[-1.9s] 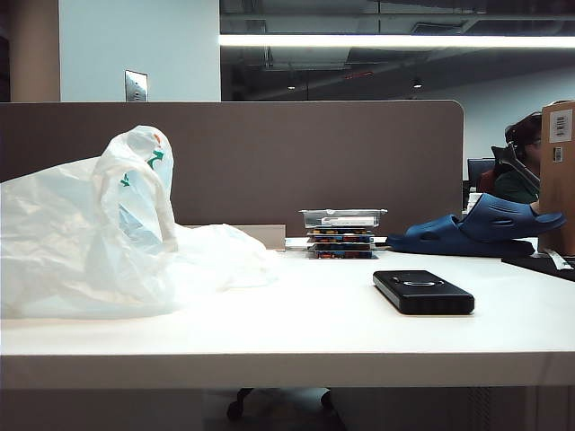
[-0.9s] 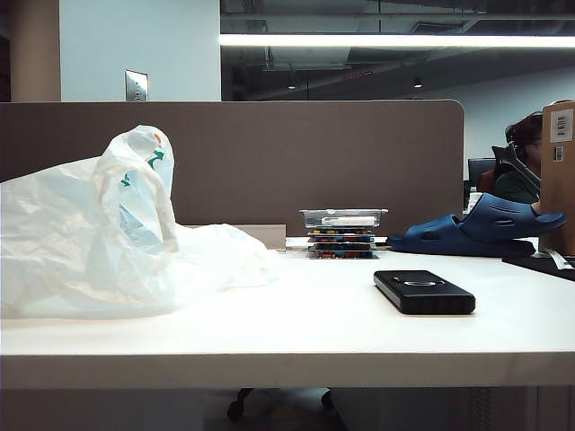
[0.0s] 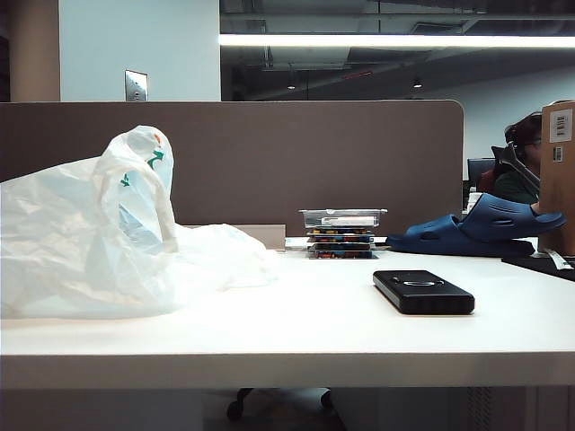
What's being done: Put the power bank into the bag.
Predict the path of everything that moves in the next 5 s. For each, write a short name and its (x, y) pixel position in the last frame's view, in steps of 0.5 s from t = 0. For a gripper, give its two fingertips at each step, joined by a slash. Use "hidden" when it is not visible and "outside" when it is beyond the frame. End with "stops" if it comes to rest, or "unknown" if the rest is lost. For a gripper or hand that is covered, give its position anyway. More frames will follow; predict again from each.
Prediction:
robot's right gripper: outside outside (456, 64)/(457, 64) (415, 159)/(425, 161) (398, 212)/(471, 218) (376, 242)/(446, 245) (374, 267)/(445, 271) (379, 270)/(450, 272) (381, 280)/(454, 282) (373, 292)/(447, 295) (377, 294)/(451, 297)

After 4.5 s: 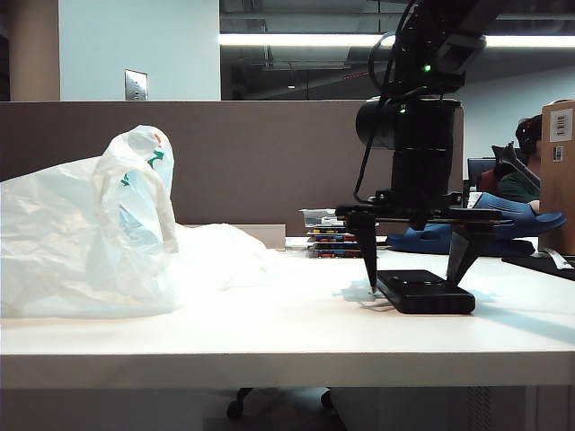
black power bank: (425, 293) (426, 293) (426, 293) (427, 293) (427, 291) (425, 274) (409, 261) (384, 248) (350, 235) (296, 227) (265, 232)
white plastic bag: (115, 240) (115, 240) (115, 240) (115, 240) (115, 240) (115, 240) (115, 240) (115, 240) (114, 241) (124, 242) (145, 238)
robot's left gripper: outside outside outside outside outside outside (16, 36)/(51, 28) (114, 98)/(144, 101) (139, 145)/(168, 153) (162, 163)/(164, 164) (192, 138)/(193, 137)
robot's right gripper: (374, 292)/(447, 295) (376, 293)/(450, 296) (386, 295)/(448, 296) (389, 294)/(446, 295) (389, 294)/(446, 294) (389, 275)/(444, 276) (371, 265)/(426, 271) (351, 238)/(403, 250) (319, 228)/(370, 244) (265, 217)/(316, 238) (228, 205)/(278, 233)

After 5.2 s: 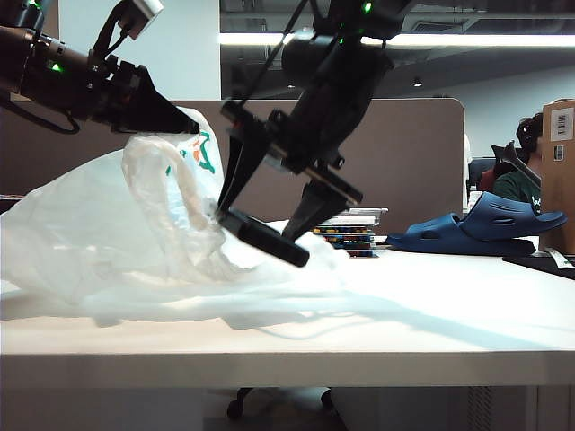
black power bank: (261, 238) (242, 242) (222, 254) (202, 266) (190, 276) (194, 285) (195, 290) (192, 291) hidden hidden hidden
white plastic bag: (158, 234) (181, 232) (168, 233) (154, 235) (146, 237) (148, 242) (148, 242) (144, 245) (146, 244) (153, 242) (153, 242)
robot's left gripper: (196, 129)/(198, 129) (206, 121)/(207, 120) (209, 115)/(209, 113) (209, 114)/(209, 113) (207, 120)/(207, 119) (199, 132)/(200, 131) (199, 132)/(200, 131) (181, 147)/(183, 147) (179, 144)/(201, 138) (192, 84)/(204, 67) (138, 27)/(155, 24)
robot's right gripper: (220, 217)/(271, 246) (206, 224)/(254, 251) (188, 228)/(231, 258) (172, 207)/(211, 240) (161, 242)/(201, 276) (174, 255)/(216, 286) (170, 252)/(222, 290) (212, 214)/(264, 252) (280, 192)/(296, 204) (337, 163)/(338, 163) (394, 122)/(395, 123)

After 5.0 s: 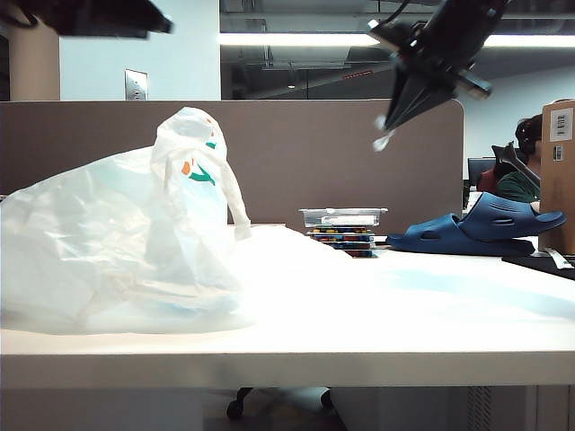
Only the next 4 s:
robot's left gripper: (145, 33)/(168, 27) outside outside outside outside outside outside outside outside
robot's right gripper: (387, 128)/(388, 129) (490, 31)/(491, 31) outside outside outside outside outside outside outside

